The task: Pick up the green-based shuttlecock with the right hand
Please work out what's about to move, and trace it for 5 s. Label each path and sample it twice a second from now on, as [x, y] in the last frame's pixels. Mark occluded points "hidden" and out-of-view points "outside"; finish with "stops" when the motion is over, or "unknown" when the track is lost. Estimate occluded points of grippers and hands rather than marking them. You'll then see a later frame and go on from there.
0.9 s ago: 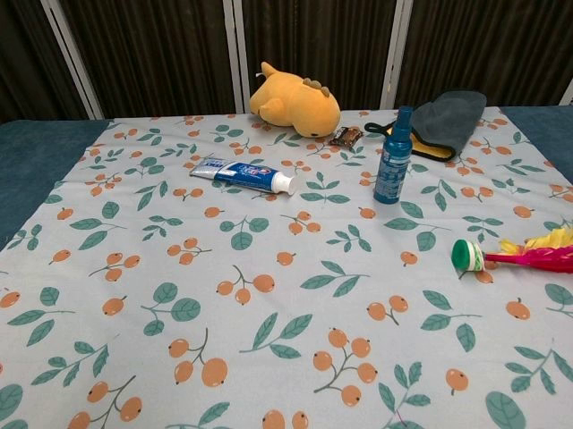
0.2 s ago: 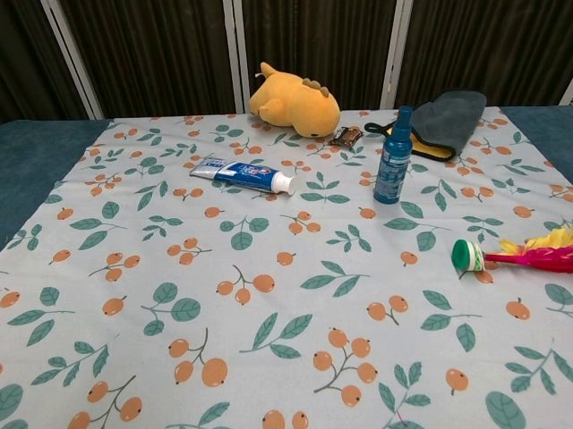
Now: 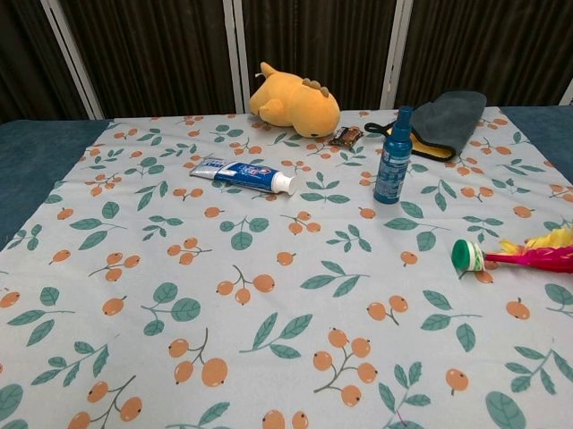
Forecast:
green-based feather shuttlecock: [528, 253] [528, 253] [528, 253] [528, 253] [528, 253] [528, 253] [528, 254] [528, 237] [551, 234] [545, 208] [563, 219]

